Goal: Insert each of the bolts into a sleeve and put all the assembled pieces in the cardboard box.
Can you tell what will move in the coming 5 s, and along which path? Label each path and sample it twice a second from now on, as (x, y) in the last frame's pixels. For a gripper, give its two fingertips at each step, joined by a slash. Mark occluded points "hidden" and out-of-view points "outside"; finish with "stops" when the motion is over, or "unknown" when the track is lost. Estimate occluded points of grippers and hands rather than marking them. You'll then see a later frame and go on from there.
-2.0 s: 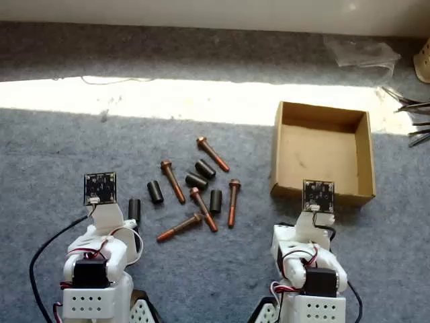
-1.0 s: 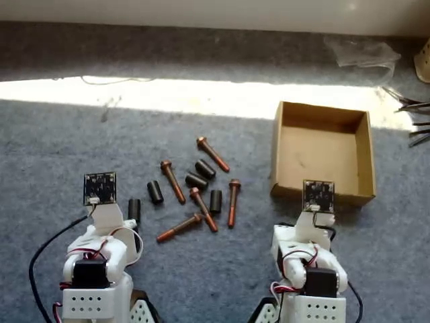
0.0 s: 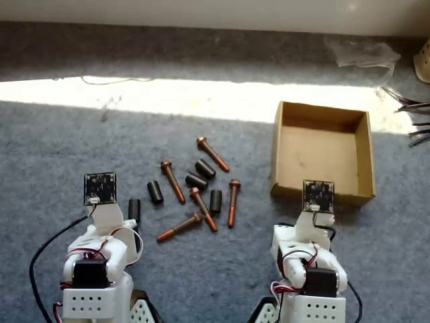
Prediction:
left gripper: (120, 227)/(125, 227) (120, 227)/(125, 227) (121, 222)/(126, 224) (110, 207)/(115, 209) (104, 193)/(110, 194) (120, 189)/(126, 190) (117, 188)/(122, 188) (103, 189)/(108, 189) stops
right gripper: (296, 230)/(301, 230) (296, 230)/(301, 230) (290, 218)/(295, 217) (291, 216)/(297, 215) (293, 215)/(298, 213) (291, 202)/(296, 201) (257, 194)/(269, 192) (214, 204)/(234, 200) (211, 202)/(232, 200) (208, 201)/(230, 201) (206, 199)/(229, 201)

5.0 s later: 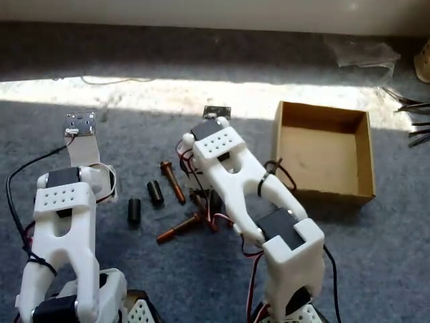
black cylindrical sleeve: (216, 201) (216, 201) (216, 201) (216, 201) (218, 201) (218, 201) (217, 192) (234, 183) (245, 177) (252, 174) (257, 172)
left gripper: (103, 191)/(109, 191) (103, 191)/(109, 191) (103, 191)/(109, 191) (103, 191)/(109, 191) (103, 191)/(109, 191) (103, 191)/(109, 191) (103, 192)/(109, 192) (103, 192)/(109, 192) (108, 189)/(117, 189) (117, 182)/(134, 182) (127, 175)/(152, 176)
right gripper: (206, 199)/(229, 201) (206, 202)/(230, 203) (206, 203)/(231, 204) (208, 203)/(232, 203) (211, 203)/(228, 200) (211, 203)/(224, 199) (210, 193)/(223, 190) (227, 185)/(240, 180) (239, 180)/(252, 174) (244, 177)/(258, 172) (250, 175)/(265, 170)

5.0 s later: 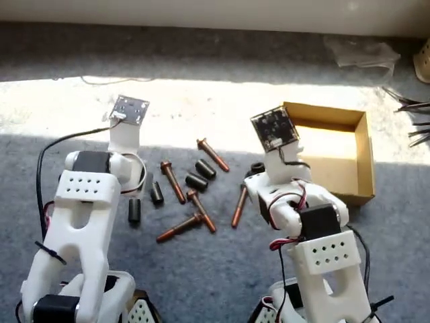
black cylindrical sleeve: (257, 172) (255, 180) (255, 180) (255, 181) (255, 182) (255, 184) (255, 185) (255, 185) (254, 184) (253, 180) (235, 180)
copper-colored bolt: (173, 182) (173, 182) (173, 182) (173, 182) (173, 182) (173, 182) (173, 182) (172, 177) (171, 171) (170, 159) (163, 149)
left gripper: (126, 175)/(150, 176) (148, 170)/(177, 165) (152, 175)/(179, 159) (154, 176)/(177, 163) (155, 177)/(175, 166) (157, 174)/(174, 166) (161, 172)/(172, 166) (163, 166)/(174, 163) (165, 158)/(176, 158) (166, 145)/(177, 147) (158, 135)/(170, 137)
right gripper: (250, 174)/(265, 170) (248, 182)/(263, 178) (248, 182)/(263, 178) (248, 182)/(263, 179) (248, 183)/(263, 180) (248, 186)/(263, 182) (248, 186)/(263, 183) (247, 186)/(262, 182) (246, 185)/(262, 181) (245, 181)/(261, 177) (228, 182)/(243, 176)

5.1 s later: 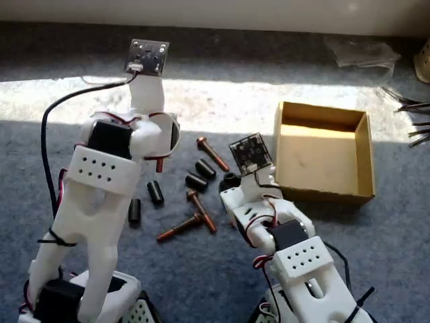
black cylindrical sleeve: (230, 180) (223, 175) (224, 168) (223, 170) (208, 181) (203, 184) (208, 176) (210, 172) (209, 173) hidden hidden
copper-colored bolt: (161, 148) (162, 147) (167, 147) (171, 148) (157, 147) (159, 140) (172, 126) (183, 128) (197, 141) (207, 151) (207, 156)
left gripper: (155, 134)/(167, 136) (155, 134)/(168, 138) (161, 135)/(173, 139) (165, 137)/(177, 140) (149, 136)/(163, 138) (151, 128)/(166, 129) (165, 114)/(180, 115) (176, 117)/(191, 118) (190, 131)/(205, 134) (200, 140)/(216, 145) (200, 145)/(216, 150)
right gripper: (222, 183)/(237, 177) (216, 177)/(231, 171) (216, 169)/(232, 161) (214, 170)/(231, 162) (198, 181)/(216, 174) (193, 184)/(211, 177) (198, 176)/(216, 170) (200, 172)/(218, 166) (199, 174)/(216, 167) stops

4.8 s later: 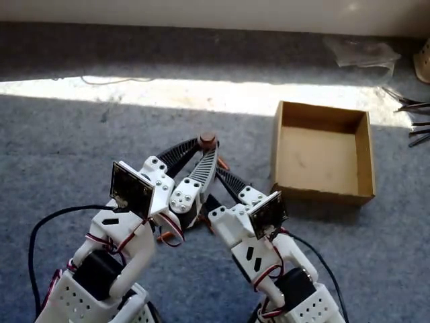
black cylindrical sleeve: hidden hidden hidden (205, 178) (205, 179) (205, 181) (217, 183) (247, 186) (287, 176) hidden hidden
copper-colored bolt: (207, 152) (207, 161) (206, 168) (205, 172) (205, 177) (205, 181) (217, 185) (247, 188) (287, 178) hidden (302, 160)
left gripper: (200, 141)/(216, 145) (200, 152)/(215, 157) (199, 159)/(218, 166) (193, 158)/(219, 168) (181, 151)/(211, 161) (169, 143)/(204, 155) (148, 143)/(177, 152) (114, 154)/(119, 154) (121, 168)/(126, 167) (111, 169)/(116, 168) (106, 172)/(111, 172)
right gripper: (198, 176)/(215, 168) (198, 175)/(215, 168) (198, 176)/(215, 168) (197, 177)/(214, 170) (196, 178)/(213, 170) (195, 179)/(213, 170) (207, 181)/(225, 173) (239, 184)/(256, 178) (278, 174)/(296, 171) (293, 160)/(308, 157) (297, 154)/(311, 152)

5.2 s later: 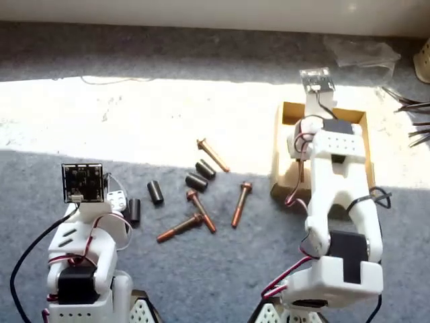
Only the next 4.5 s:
copper-colored bolt: (302, 160) (300, 161) (294, 163) (287, 164) hidden hidden hidden (286, 164) stops
left gripper: (105, 174)/(110, 174) (105, 176)/(110, 176) (105, 176)/(110, 176) (105, 176)/(110, 176) (104, 177)/(109, 177) (103, 178)/(107, 178) (98, 180)/(102, 179) (90, 180)/(95, 180) stops
right gripper: (296, 153)/(310, 152) (292, 155)/(309, 153) (288, 153)/(308, 149) (283, 150)/(307, 145) (256, 157)/(279, 148) (222, 165)/(244, 152) (206, 170)/(225, 156) (200, 174)/(218, 159) (199, 175)/(216, 161) (200, 175)/(213, 164)

